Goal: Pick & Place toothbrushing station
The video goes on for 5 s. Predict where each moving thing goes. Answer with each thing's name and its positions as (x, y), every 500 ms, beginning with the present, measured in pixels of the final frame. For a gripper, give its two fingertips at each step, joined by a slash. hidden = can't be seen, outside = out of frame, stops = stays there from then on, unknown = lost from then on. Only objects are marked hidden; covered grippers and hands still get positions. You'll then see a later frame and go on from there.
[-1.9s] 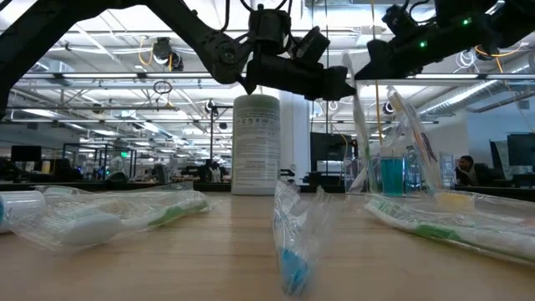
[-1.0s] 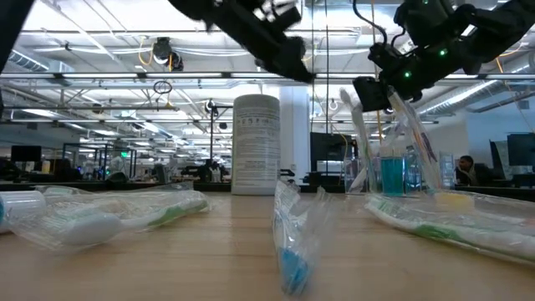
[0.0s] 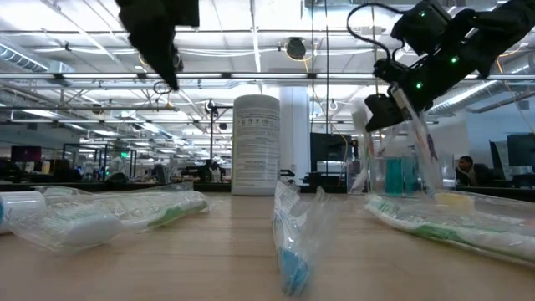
wrapped orange and white toothbrush: (420, 139) (424, 137) (423, 137) (417, 140) (411, 144) stops
robot's left gripper: (177, 91)/(174, 87) (137, 138)/(126, 137) (151, 135)/(142, 134) (154, 135)/(146, 133) (154, 134)/(146, 133) (155, 134)/(147, 133) (152, 133)/(142, 131) (168, 122)/(155, 120) (177, 119)/(167, 118) (193, 110)/(185, 108) (202, 103)/(195, 100)
robot's right gripper: (366, 129)/(370, 127) (363, 97)/(370, 98) (363, 98)/(370, 100) (366, 88)/(373, 94) (368, 99)/(374, 99) (351, 61)/(355, 65) (334, 26)/(332, 29) (325, 52)/(317, 53) (488, 123)/(487, 141) (515, 152)/(516, 174) (521, 210)/(514, 229)

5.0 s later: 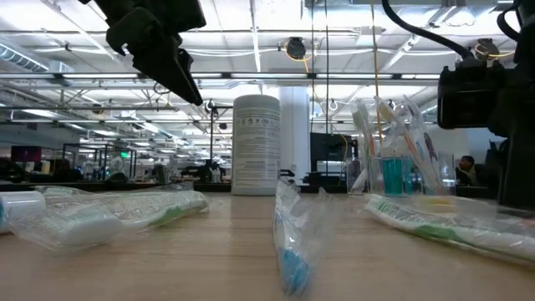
wrapped orange toothbrush with yellow bristles: (490, 211) (476, 184) (428, 139) (398, 96) (411, 94) (416, 127) (419, 145) stops
robot's left gripper: (202, 103)/(195, 100) (202, 103)/(195, 101) (204, 102)/(196, 100) (204, 102)/(196, 101) (204, 102)/(196, 100) (204, 102)/(196, 100) (203, 102)/(196, 100) (203, 102)/(196, 100) (203, 102)/(196, 100) (213, 94)/(207, 91) (214, 93)/(211, 91)
robot's right gripper: (521, 210)/(514, 229) (501, 209)/(499, 209) (407, 104)/(407, 104) (400, 52)/(400, 52) (413, 55)/(413, 55) (412, 97)/(412, 97) (415, 131)/(415, 131) (412, 120)/(415, 119) (407, 80)/(415, 80) (403, 43)/(408, 48) (368, 14)/(371, 24)

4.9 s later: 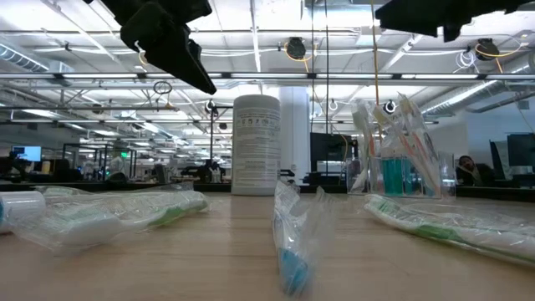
wrapped green and white toothbrush: (115, 193) (115, 193) (115, 193) (115, 193) (121, 194) (183, 142) (262, 72) (287, 54) (296, 49) (295, 54) (291, 69)
robot's left gripper: (216, 92)/(210, 90) (189, 112)/(182, 114) (139, 158)/(112, 163) (154, 168)/(129, 175) (147, 201)/(133, 201) (181, 174)/(177, 175) (278, 78)/(277, 78) (295, 66)/(295, 66) (298, 60)/(298, 60) (296, 65)/(296, 64) (292, 72)/(292, 72)
robot's right gripper: (378, 14)/(381, 22) (334, 61)/(337, 68) (330, 74)/(332, 81) (331, 74)/(332, 81) (331, 75)/(333, 82) (332, 76)/(333, 83) (326, 80)/(325, 74) (316, 32)/(318, 34) (298, 27)/(299, 35) (298, 25)/(298, 26) (298, 41)/(298, 41)

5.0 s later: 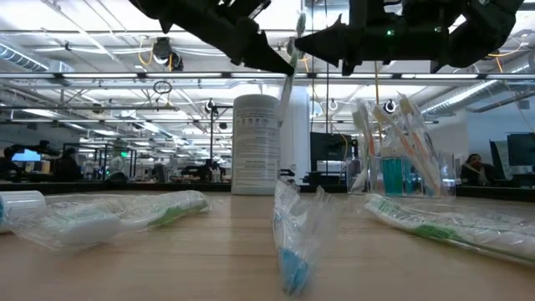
wrapped green and white toothbrush: (291, 69) (335, 82) (362, 121) (362, 139) (360, 139) (361, 139) (363, 138) (365, 137) (364, 139) (364, 148) (364, 149)
robot's left gripper: (292, 72)/(292, 72) (277, 77)/(282, 82) (268, 88)/(274, 93) (266, 91)/(272, 96) (268, 90)/(274, 94) (268, 90)/(274, 94) (267, 90)/(274, 94) (267, 90)/(274, 94) (268, 90)/(274, 93) (280, 81)/(285, 82) (281, 80)/(285, 80)
robot's right gripper: (298, 41)/(298, 41) (342, 48)/(342, 48) (358, 89)/(358, 89) (360, 109)/(360, 109) (356, 119)/(356, 119) (365, 129)/(365, 129) (369, 128)/(369, 128) (381, 129)/(381, 129) (376, 128)/(376, 128) (375, 112)/(380, 115) (368, 72)/(370, 76)

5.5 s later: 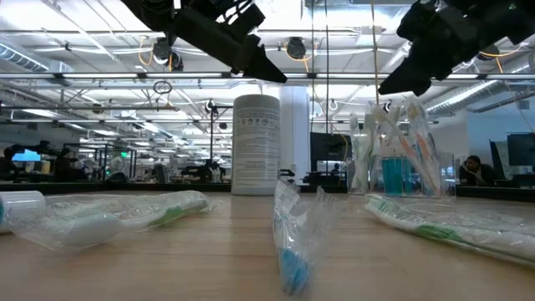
wrapped orange toothbrush with yellow bristles: (424, 146) (425, 146) (426, 146) (429, 146) (435, 146) stops
wrapped orange and white toothbrush: (407, 147) (412, 147) (417, 147) (422, 146) stops
wrapped purple toothbrush: (431, 145) (432, 145) (433, 145) (436, 145) (444, 145) stops
robot's right gripper: (381, 87)/(379, 91) (373, 96)/(375, 97) (368, 114)/(369, 114) (397, 103)/(399, 105) (418, 103)/(419, 105) (417, 93)/(419, 95) (413, 78)/(423, 78) (352, 67)/(353, 68) (369, 114)/(369, 114) (357, 123)/(357, 123) (362, 117)/(362, 117)

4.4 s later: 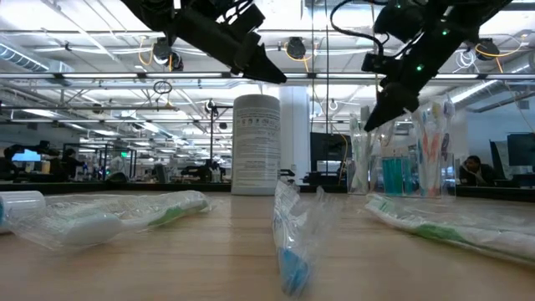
wrapped pink toothbrush: (90, 201) (90, 201) (90, 201) (90, 201) (90, 201) (90, 200) (90, 200) (191, 129) (285, 85) (327, 92) (349, 103)
robot's left gripper: (281, 81)/(286, 80) (280, 82)/(285, 82) (277, 88)/(281, 87) (246, 102)/(246, 95) (164, 135)/(171, 120) (82, 189)/(83, 183) (77, 223)/(79, 228) (208, 127)/(209, 127) (300, 8)/(301, 6) (317, 51)/(318, 50) (345, 63)/(345, 63)
robot's right gripper: (364, 129)/(364, 129) (362, 118)/(362, 118) (357, 85)/(357, 85) (352, 74)/(352, 74) (349, 67)/(349, 67) (349, 67)/(349, 67) (349, 67)/(349, 67) (347, 60)/(347, 60) (362, 67)/(362, 67) (389, 75)/(389, 75) (381, 72)/(381, 73)

